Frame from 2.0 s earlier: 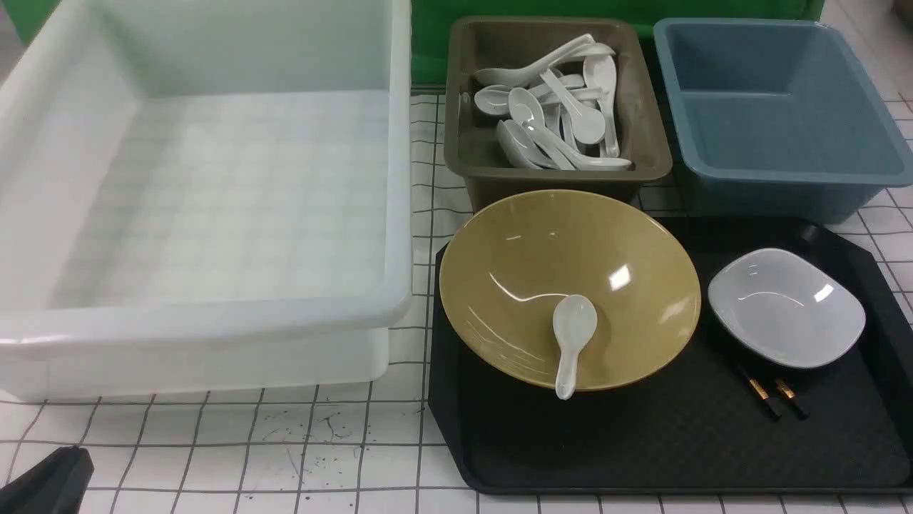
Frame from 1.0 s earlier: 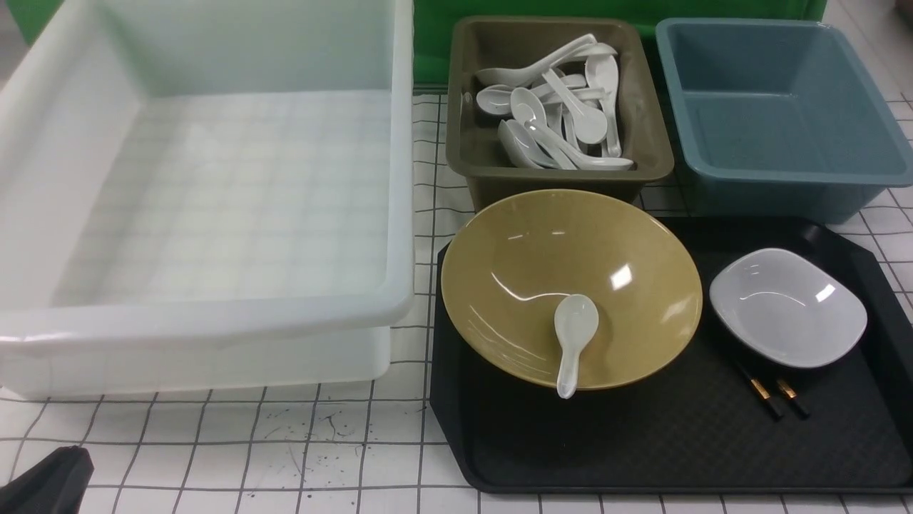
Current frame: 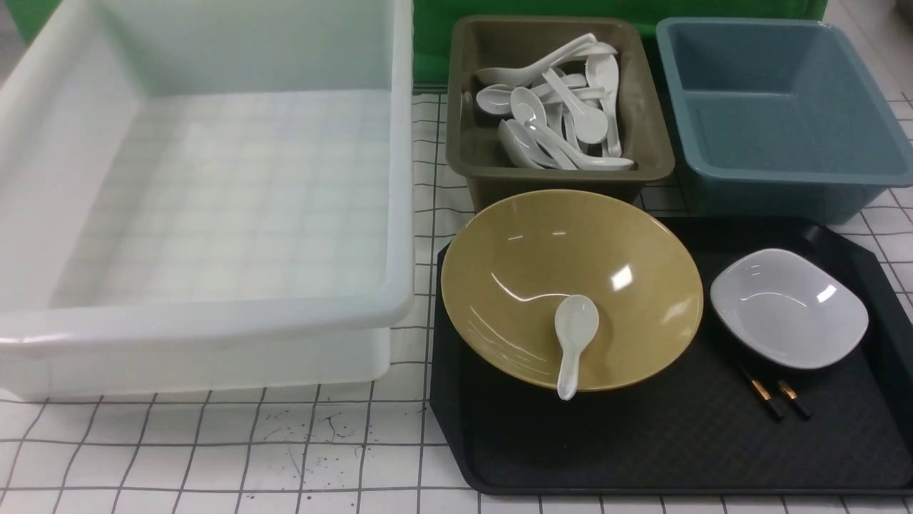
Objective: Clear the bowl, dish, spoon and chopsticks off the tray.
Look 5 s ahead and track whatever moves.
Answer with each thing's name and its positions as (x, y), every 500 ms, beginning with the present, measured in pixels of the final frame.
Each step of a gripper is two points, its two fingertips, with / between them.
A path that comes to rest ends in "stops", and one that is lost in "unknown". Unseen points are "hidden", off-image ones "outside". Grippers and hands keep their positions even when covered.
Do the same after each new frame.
white soup spoon: (573, 340) (573, 340) (573, 340) (567, 342) (534, 351) hidden (539, 37) (511, 150) hidden hidden hidden
large yellow bowl: (571, 288) (571, 288) (571, 288) (571, 291) (573, 301) (573, 298) (573, 297) (573, 297) (573, 297) (589, 307) (616, 316)
robot's left gripper: outside outside (406, 168)/(406, 168) (572, 298)/(584, 307) (539, 351)/(568, 378) (618, 228)/(618, 228) (571, 30)/(573, 30) (488, 119)/(551, 139) (472, 199)/(526, 223) (499, 263)/(533, 279) (522, 273)/(535, 279)
robot's right gripper: outside outside outside (912, 412)/outside (911, 409)/outside (909, 407)/outside (911, 402)/outside (889, 408)/(895, 406) stops

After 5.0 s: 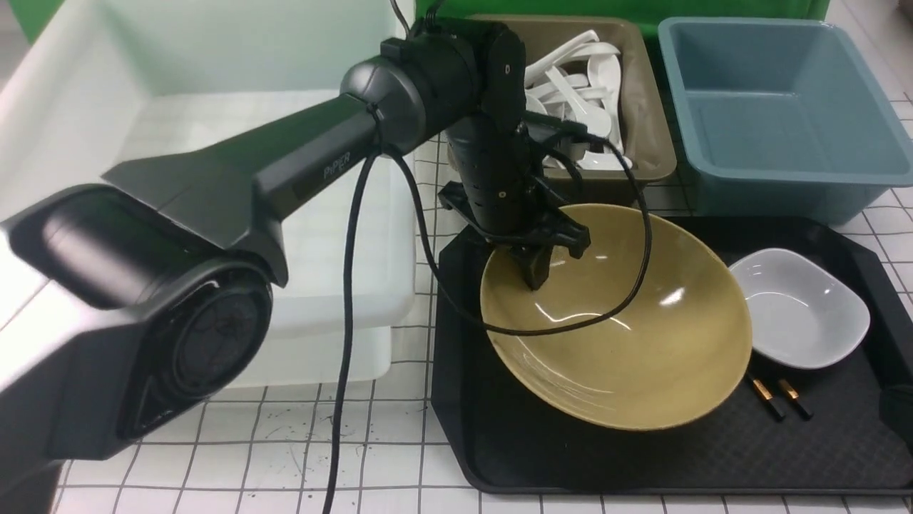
large yellow bowl: (616, 316) (367, 166) (173, 93) (175, 233) (148, 240) (144, 240) (134, 240) stops
small white dish: (789, 307) (789, 307) (789, 307) (789, 307) (789, 307) (789, 307) (789, 307) (774, 323) (765, 327) (730, 334) (551, 74)
black chopstick with gold band: (715, 333) (715, 333) (715, 333) (715, 333) (715, 333) (715, 333) (715, 333) (696, 337) (642, 350) (612, 351) (612, 351)
black chopstick with gold band: (730, 328) (730, 328) (730, 328) (730, 328) (730, 328) (730, 328) (730, 328) (707, 337) (658, 353) (643, 354) (643, 354)
robot's left gripper: (522, 273)/(535, 279) (491, 17)/(492, 17) (33, 95)/(35, 94) (44, 226)/(66, 222) (72, 179)/(103, 173) (66, 244)/(66, 244) (108, 40)/(108, 40) (41, 202)/(42, 202) (25, 226)/(25, 226) outside outside
robot's right gripper: (887, 405)/(894, 402) (886, 405)/(895, 402) (887, 400)/(897, 397) (888, 397)/(899, 393) (887, 397)/(900, 393) (876, 405)/(890, 400) (833, 295)/(884, 282) (762, 338)/(765, 337) (775, 297)/(808, 289) (764, 333)/(785, 329) (573, 22)/(580, 17)

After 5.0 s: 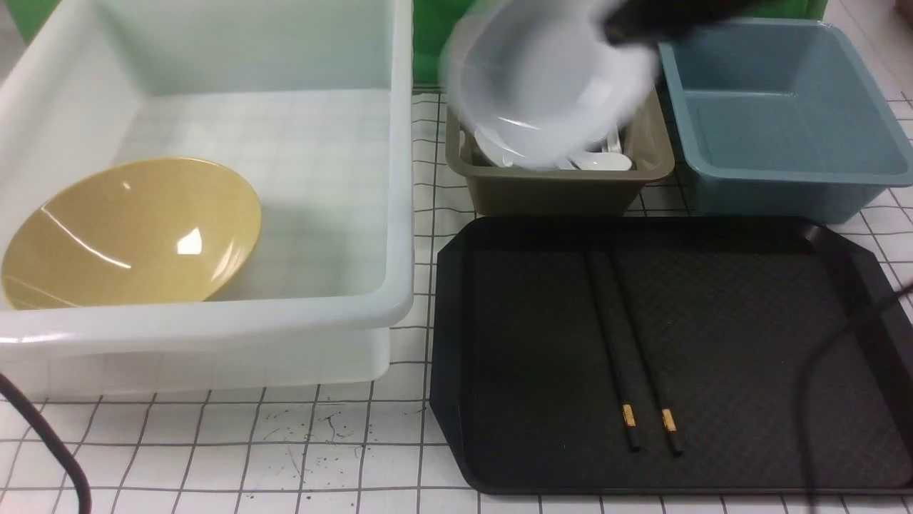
small white dish: (551, 74) (357, 173) (317, 218) (316, 250) (315, 263) stops
black chopstick with gold band: (612, 351) (612, 351) (612, 351) (612, 351) (600, 358) (581, 371) (562, 383) (562, 383) (562, 383) (579, 374) (603, 358)
black chopstick with gold band: (643, 354) (643, 354) (643, 354) (643, 354) (677, 286) (733, 173) (789, 60) (781, 121) (732, 137) (732, 137) hidden
robot's right gripper: (573, 22)/(580, 17) (341, 145)/(344, 137) (351, 197)/(375, 172) (595, 210)/(639, 177) (647, 402)/(683, 384) (733, 321)/(741, 315) (785, 29)/(797, 28) (778, 157)/(814, 150) (571, 401)/(590, 384) (571, 416)/(573, 413) (614, 325)/(625, 316)

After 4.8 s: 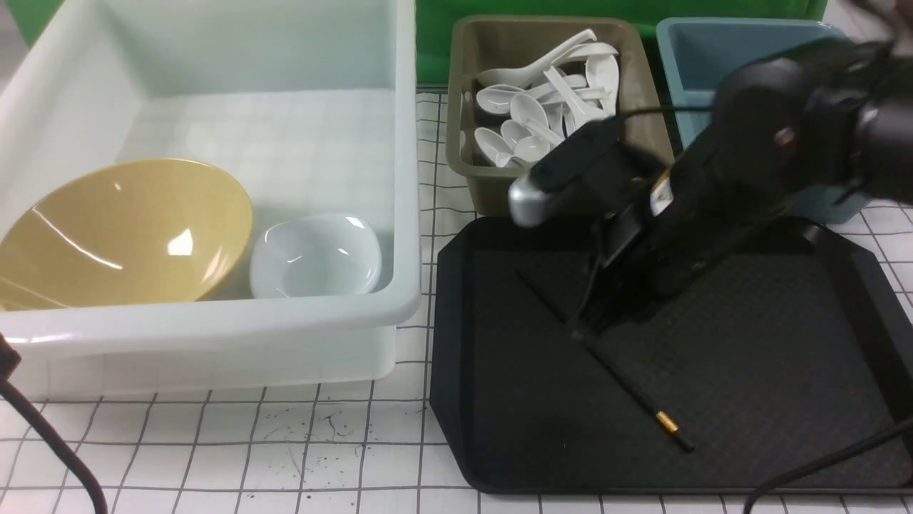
black chopstick with gold band: (605, 361) (601, 354) (662, 234) (753, 93) (754, 139) (766, 134) stops
robot's left gripper: outside outside outside outside outside outside outside outside outside (11, 403)/(11, 403) (62, 465)/(62, 465)
robot's right gripper: (591, 314)/(594, 312) (609, 395)/(627, 380) (645, 203)/(652, 197) (736, 82)/(759, 79) (844, 51)/(850, 49) outside outside outside stops

